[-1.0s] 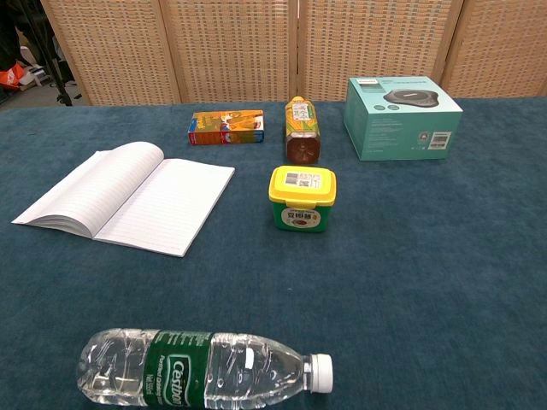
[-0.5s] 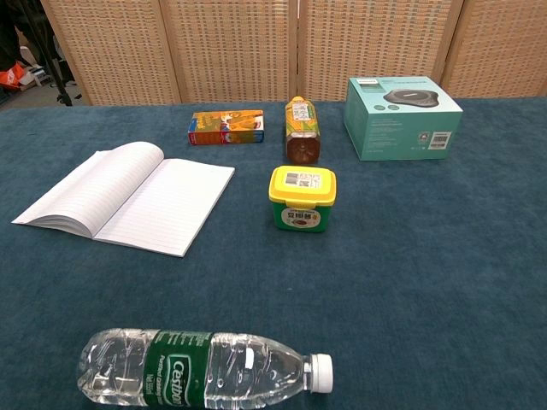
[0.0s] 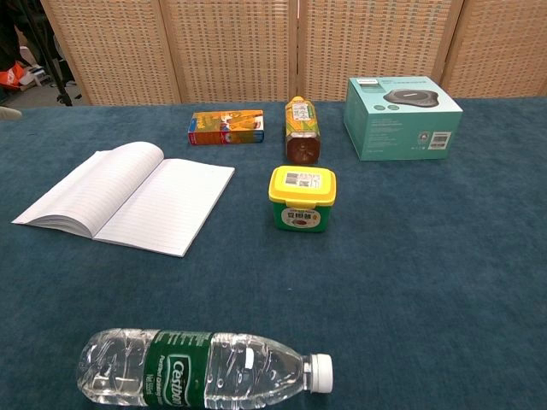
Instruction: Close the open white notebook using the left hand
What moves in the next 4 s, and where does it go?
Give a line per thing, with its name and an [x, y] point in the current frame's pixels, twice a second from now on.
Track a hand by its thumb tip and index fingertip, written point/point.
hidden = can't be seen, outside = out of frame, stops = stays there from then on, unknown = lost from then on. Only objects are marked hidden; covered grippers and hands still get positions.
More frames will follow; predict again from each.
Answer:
white lined notebook: [129, 199] [129, 199] [129, 199] [129, 199] [130, 198] [132, 192] [146, 179] [172, 184] [185, 194]
left robot hand: [0, 192]/[21, 114] [32, 215]/[55, 138] [49, 232]/[73, 158] [57, 234]/[81, 164] [60, 229]/[85, 161] [60, 210]/[91, 155] [77, 185]/[125, 151] [116, 181]/[181, 155] [130, 184]/[203, 153]

